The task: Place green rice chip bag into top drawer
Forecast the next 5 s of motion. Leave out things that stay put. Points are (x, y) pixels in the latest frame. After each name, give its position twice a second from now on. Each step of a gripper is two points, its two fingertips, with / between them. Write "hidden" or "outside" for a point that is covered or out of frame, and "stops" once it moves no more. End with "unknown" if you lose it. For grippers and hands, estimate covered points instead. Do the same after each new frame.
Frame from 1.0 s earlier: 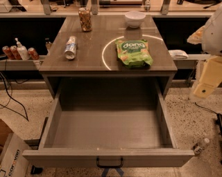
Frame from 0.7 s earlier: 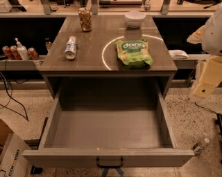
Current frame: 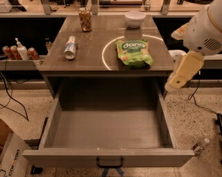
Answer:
green rice chip bag: (134, 53) (134, 53) (134, 53) (134, 53) (134, 53) (134, 53) (134, 53) (133, 54) (132, 56) (124, 64) (113, 84)
robot gripper: (169, 89)/(172, 36) (151, 81)/(159, 34) (143, 74)/(152, 35) (139, 70)/(148, 37) (136, 68)/(146, 42) (134, 67)/(143, 46) (134, 66)/(140, 52) (138, 63)/(141, 52) (142, 60)/(142, 52) (141, 69)/(137, 58) (134, 88)/(129, 77)

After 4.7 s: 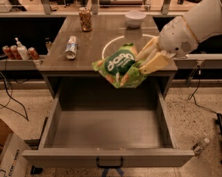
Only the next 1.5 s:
green rice chip bag: (121, 66) (109, 93) (103, 112) (103, 125)
robot gripper: (140, 71)/(136, 60) (131, 96)/(125, 85) (123, 115)/(117, 104) (118, 127)/(114, 117)

